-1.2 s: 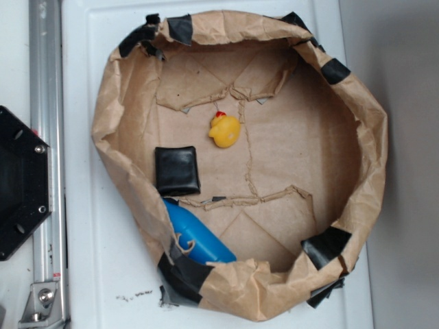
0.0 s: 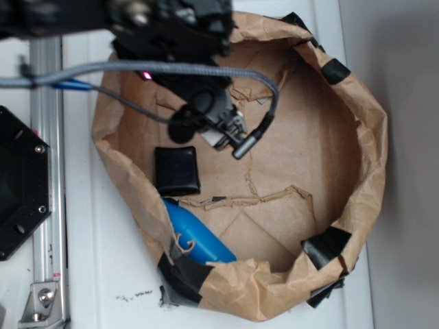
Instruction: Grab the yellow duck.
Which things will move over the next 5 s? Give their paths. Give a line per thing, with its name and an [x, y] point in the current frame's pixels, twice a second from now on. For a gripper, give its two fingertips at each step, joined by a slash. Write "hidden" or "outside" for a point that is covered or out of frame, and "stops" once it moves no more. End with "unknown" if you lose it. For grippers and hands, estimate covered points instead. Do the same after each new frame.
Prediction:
black robot gripper: [225, 143]/[192, 103] [235, 164]/[206, 114] [237, 168]/[209, 117] [239, 161]/[212, 114] [237, 152]/[211, 109] [230, 143]/[205, 101] [234, 141]/[210, 102] [241, 151]/[219, 111] [244, 167]/[222, 124] [242, 179]/[219, 136] [239, 192]/[215, 147]

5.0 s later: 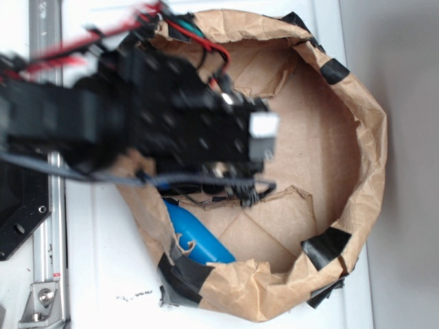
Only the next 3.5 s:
black robot gripper: [239, 192]/[215, 147] [243, 161]/[217, 117] [253, 151]/[227, 105] [261, 160]/[237, 112] [260, 160]/[239, 118] [257, 157]/[238, 122] [253, 157]/[235, 125] [250, 156]/[232, 127]

